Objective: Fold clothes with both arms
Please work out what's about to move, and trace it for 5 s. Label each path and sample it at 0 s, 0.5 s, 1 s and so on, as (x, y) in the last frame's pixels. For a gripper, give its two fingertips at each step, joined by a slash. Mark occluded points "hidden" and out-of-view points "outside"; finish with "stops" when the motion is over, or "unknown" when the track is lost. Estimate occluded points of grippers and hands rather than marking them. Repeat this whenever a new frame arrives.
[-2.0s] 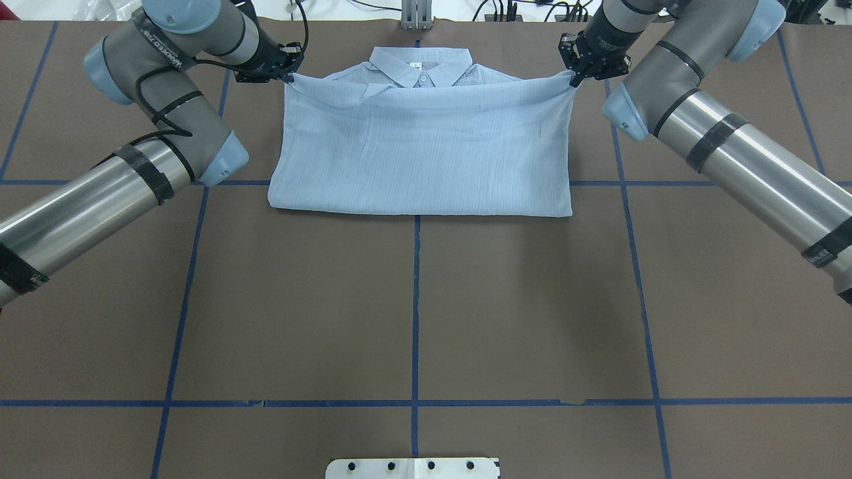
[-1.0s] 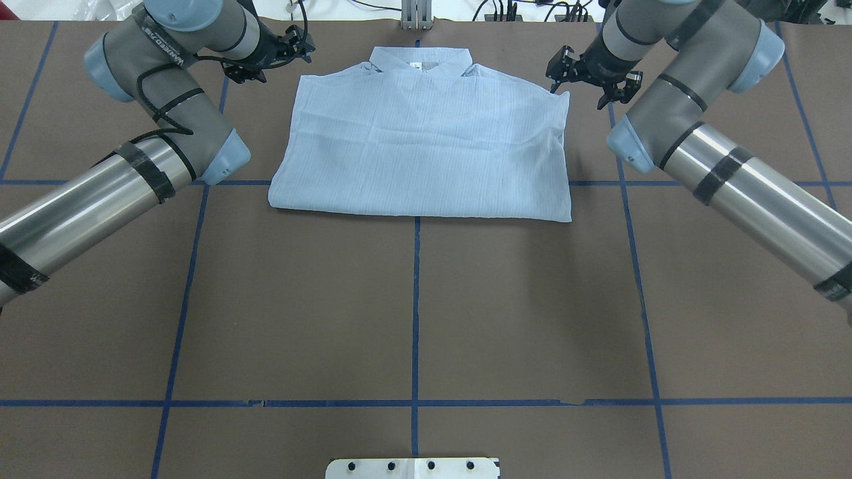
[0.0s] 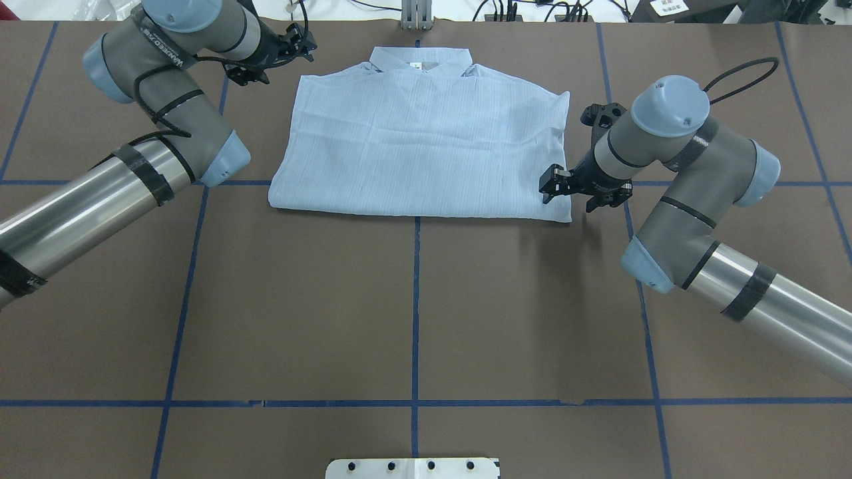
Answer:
light blue collared shirt: (422, 142) (422, 142) (433, 149) (461, 170) (519, 225) (536, 277) (554, 329) stops
robot's left gripper: (269, 78)/(309, 58) (266, 80)/(306, 61) (266, 81)/(306, 61) (266, 77)/(307, 57) (260, 80)/(302, 59) (258, 81)/(299, 60) (274, 114)/(316, 94) (341, 215)/(383, 189) (379, 272)/(419, 246) (379, 274)/(415, 251) (381, 274)/(413, 253)
robot's right gripper: (547, 199)/(587, 207) (555, 207)/(570, 210) (561, 209)/(561, 209) (612, 243)/(612, 243) (667, 336)/(667, 336) outside (584, 440)/(630, 440) (571, 300)/(621, 312) (582, 269)/(631, 283) stops

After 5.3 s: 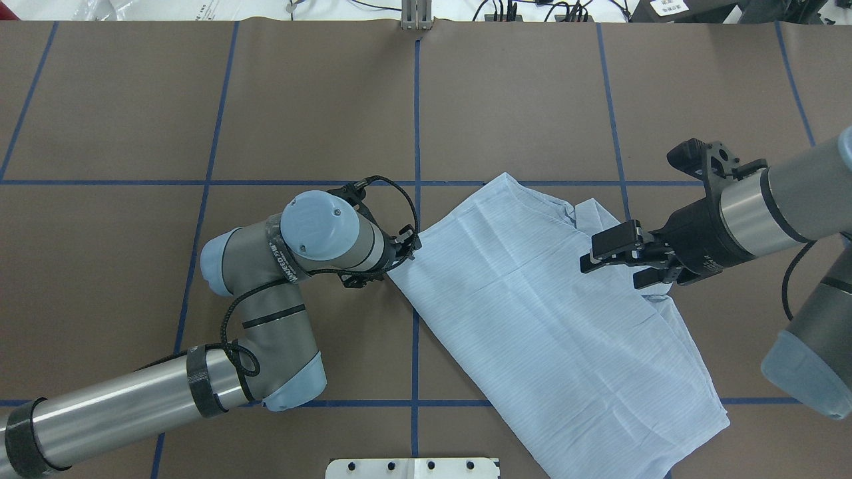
light blue collared shirt: (554, 329) (556, 329) (522, 298) (483, 265) (448, 232) (435, 215) stops
robot's left gripper: (382, 273)/(411, 254) (397, 266)/(405, 261) (394, 240)/(395, 240) (351, 155)/(351, 155) (356, 84)/(357, 84) (356, 64)/(357, 63) (320, 74)/(351, 56) (282, 124)/(321, 102) (282, 232)/(322, 205) (321, 335)/(362, 306) (337, 349)/(375, 322)
robot's right gripper: (583, 267)/(632, 281) (584, 265)/(633, 279) (587, 259)/(636, 275) (589, 250)/(638, 265) (585, 238)/(633, 254) (580, 231)/(628, 247) (562, 219)/(611, 236) (550, 213)/(599, 231) (547, 232)/(597, 248) (544, 242)/(594, 257) (543, 243)/(593, 258)

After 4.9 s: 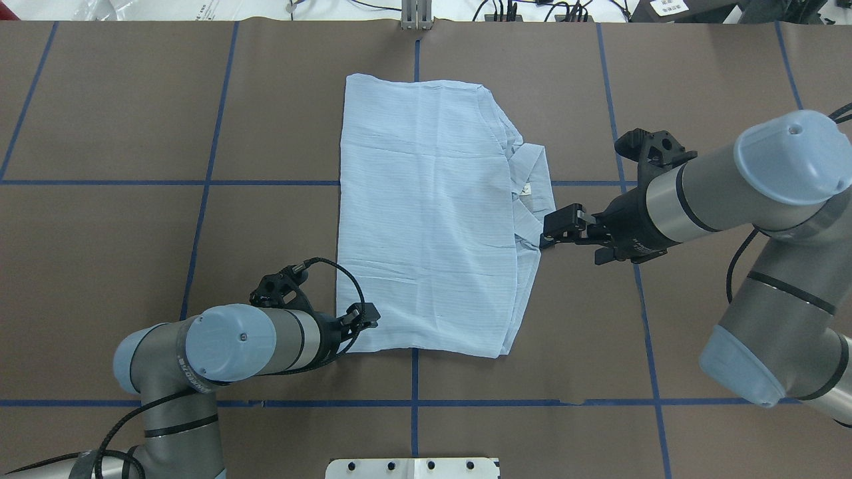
robot's left gripper: (336, 349)/(374, 322) (338, 348)/(375, 322) (340, 348)/(374, 325) (336, 350)/(371, 326) (333, 351)/(368, 327) (342, 346)/(365, 331) (356, 337)/(357, 336) (359, 336)/(360, 335) stops
robot's right gripper: (543, 243)/(593, 258) (542, 243)/(593, 257) (543, 243)/(593, 257) (543, 243)/(594, 258) (544, 243)/(594, 258) (544, 243)/(594, 258) (543, 246)/(593, 261) (516, 281)/(567, 297) (474, 316)/(525, 337) (468, 319)/(514, 345) (470, 331)/(515, 356)

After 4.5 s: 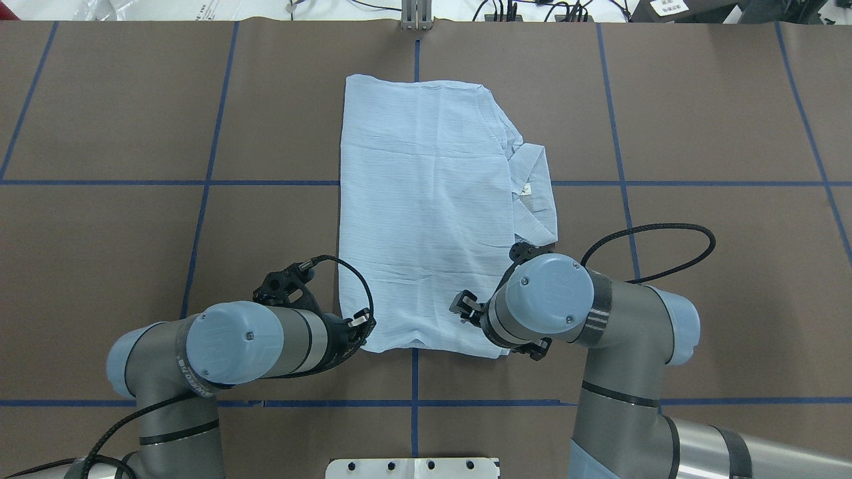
light blue collared shirt: (434, 217) (434, 217) (434, 217) (434, 217) (434, 217) (434, 245) (429, 284) (422, 316) (424, 299) (427, 276) (426, 261)
robot's left gripper: (361, 338)/(362, 337) (363, 337)/(363, 337) (363, 336)/(363, 336) (362, 336)/(362, 336) (360, 335)/(361, 334) (355, 356)/(355, 356) (343, 423)/(344, 423) (326, 460)/(327, 460) (321, 391)/(322, 390) (314, 301)/(315, 301) (319, 231)/(320, 231)
robot's right gripper: (467, 319)/(513, 345) (470, 330)/(515, 356) (471, 340)/(514, 364) (487, 348)/(495, 352) (487, 342)/(488, 342) (484, 361)/(485, 361) (488, 404)/(488, 404) (490, 424)/(491, 424) (492, 359)/(492, 359) (487, 278)/(488, 278) (483, 206)/(484, 206)

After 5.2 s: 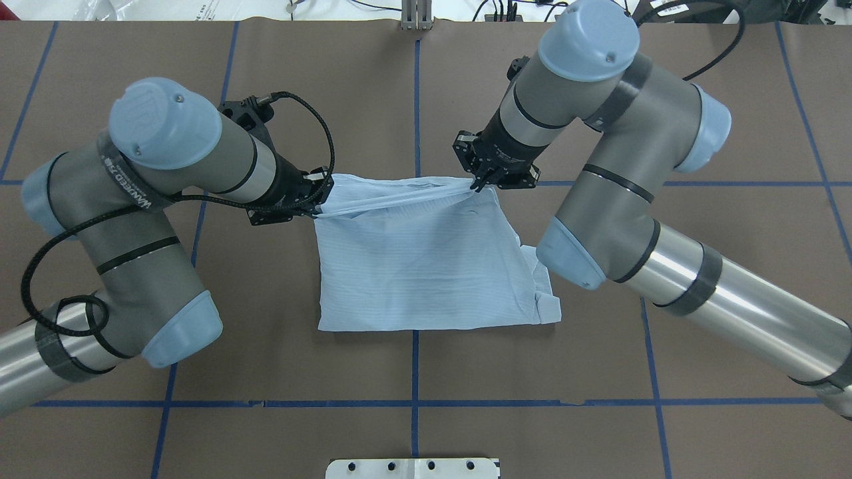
light blue collared shirt: (426, 255) (425, 249) (425, 242) (425, 236) stops
robot's left gripper: (317, 212)/(318, 211) (325, 181)/(326, 181) (331, 177)/(331, 177) (330, 178)/(331, 178) (319, 183)/(344, 169) (281, 164)/(323, 140) (192, 129)/(242, 113) (39, 91)/(98, 92) outside outside outside
robot's right gripper: (477, 186)/(477, 187) (470, 159)/(470, 159) (467, 156)/(467, 156) (459, 155)/(462, 156) (447, 149)/(464, 158) (443, 123)/(486, 145) (547, 95)/(596, 107) (711, 84)/(765, 78) outside outside outside

